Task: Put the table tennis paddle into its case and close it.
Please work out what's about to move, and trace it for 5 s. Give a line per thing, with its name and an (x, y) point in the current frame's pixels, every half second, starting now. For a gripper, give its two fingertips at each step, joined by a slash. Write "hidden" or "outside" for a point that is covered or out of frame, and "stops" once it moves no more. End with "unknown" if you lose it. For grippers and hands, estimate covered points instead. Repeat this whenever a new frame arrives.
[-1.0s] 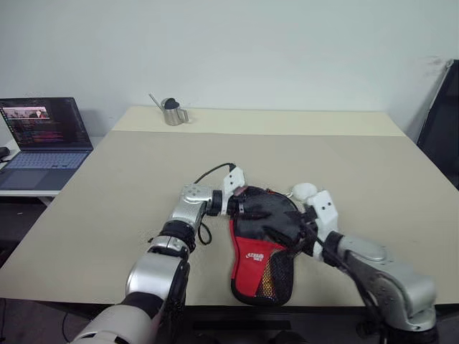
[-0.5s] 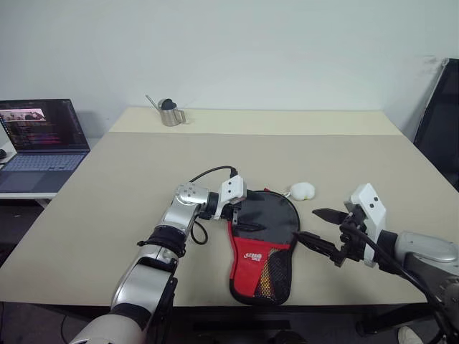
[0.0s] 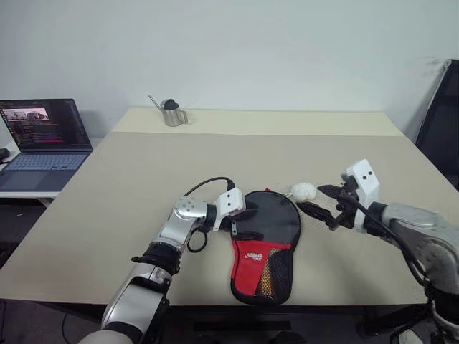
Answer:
red and black paddle case: (265, 246) (265, 246) (265, 246) (266, 247) (267, 249) (268, 253) (269, 256) stops
white plush zipper charm: (303, 191) (303, 191) (304, 193) (306, 195) (321, 212) (339, 256) (328, 300) (304, 326) (287, 340) (291, 339) (296, 338)
left gripper: (258, 207)/(264, 236) (258, 208)/(264, 238) (260, 209)/(266, 239) (263, 210)/(270, 239) (264, 212)/(271, 241) (264, 216)/(271, 245) (266, 218)/(272, 248) (267, 219)/(273, 248) (267, 220)/(273, 248) (263, 218)/(269, 245) (259, 216)/(265, 241)
right gripper: (296, 204)/(316, 188) (292, 196)/(312, 185) (293, 195)/(308, 188) (299, 195)/(306, 191) (316, 212)/(321, 208) (334, 255)/(340, 251) (324, 300)/(331, 296) (303, 328)/(310, 326) (289, 335)/(297, 334) (306, 291)/(317, 284) (322, 246)/(338, 235)

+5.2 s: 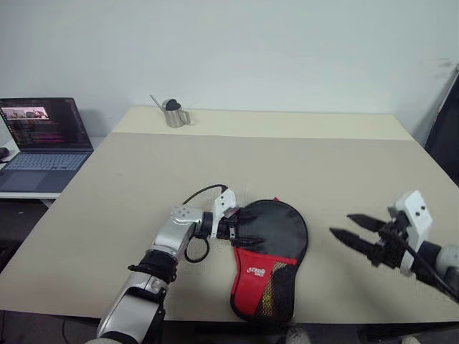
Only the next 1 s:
white plush zipper charm: (298, 338) (298, 334) (284, 334)
left gripper: (257, 216)/(264, 240) (245, 211)/(255, 237) (244, 201)/(258, 226)
right gripper: (329, 229)/(346, 215) (331, 210)/(347, 198) (338, 201)/(354, 191)

